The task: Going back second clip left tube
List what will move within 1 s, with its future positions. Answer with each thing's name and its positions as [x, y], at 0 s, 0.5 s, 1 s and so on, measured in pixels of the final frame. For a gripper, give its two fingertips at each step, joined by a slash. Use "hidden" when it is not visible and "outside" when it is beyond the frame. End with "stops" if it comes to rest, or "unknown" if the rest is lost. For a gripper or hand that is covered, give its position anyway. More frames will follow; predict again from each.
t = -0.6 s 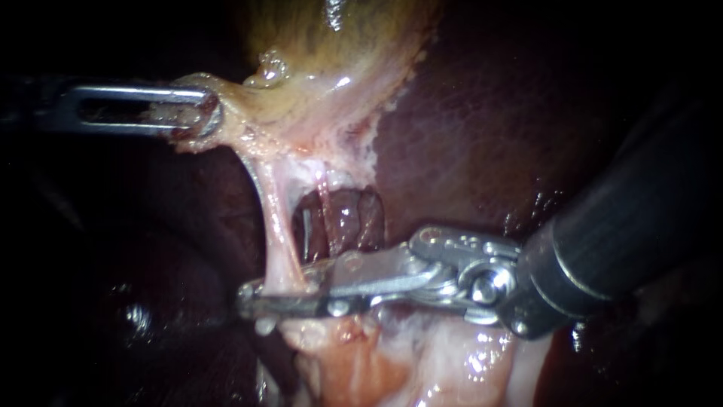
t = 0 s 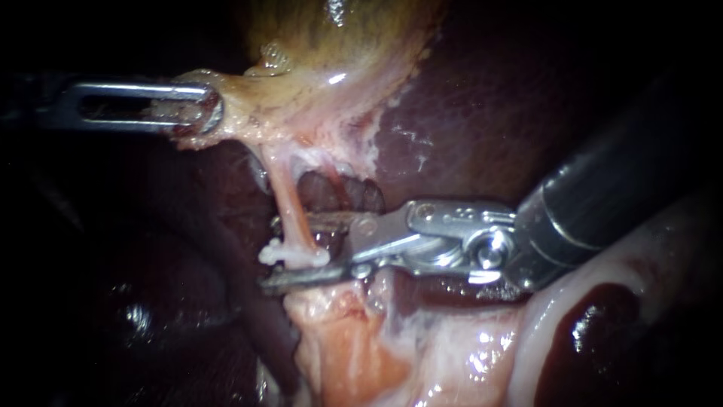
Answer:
left gripper: [218, 106]/[223, 115] [217, 105]/[221, 114] [243, 109]/[248, 118]
right gripper: [275, 222]/[262, 286] [386, 211]/[384, 286] [432, 201]/[432, 275]

